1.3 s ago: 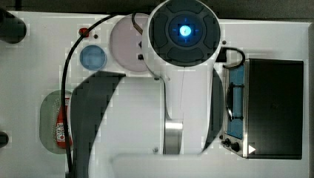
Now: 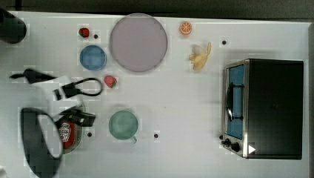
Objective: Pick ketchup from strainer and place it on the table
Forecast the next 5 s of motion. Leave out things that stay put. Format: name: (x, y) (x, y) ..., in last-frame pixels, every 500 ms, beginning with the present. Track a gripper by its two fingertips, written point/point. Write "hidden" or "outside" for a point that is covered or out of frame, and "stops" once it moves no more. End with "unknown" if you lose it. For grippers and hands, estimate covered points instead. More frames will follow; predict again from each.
red ketchup bottle: (65, 123) (65, 123) (65, 123) (65, 123) (64, 121) (63, 120) (62, 119) hidden hidden (192, 93) hidden
robot gripper: (12, 77)/(93, 120) (1, 96)/(65, 123) (21, 107)/(63, 122) (53, 118)/(75, 123) (53, 121)/(73, 126) (53, 123)/(71, 128) (65, 122)/(81, 126) (116, 106)/(134, 108) (167, 91)/(186, 91) (181, 92)/(199, 92) (167, 95)/(184, 95)

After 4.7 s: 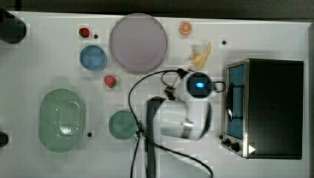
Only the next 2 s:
red ketchup bottle: (192, 93) hidden hidden hidden (174, 100)
robot gripper: (184, 94)/(201, 94) (164, 96)/(183, 96) (164, 91)/(191, 91) (172, 80)/(210, 80) (179, 76)/(226, 76)

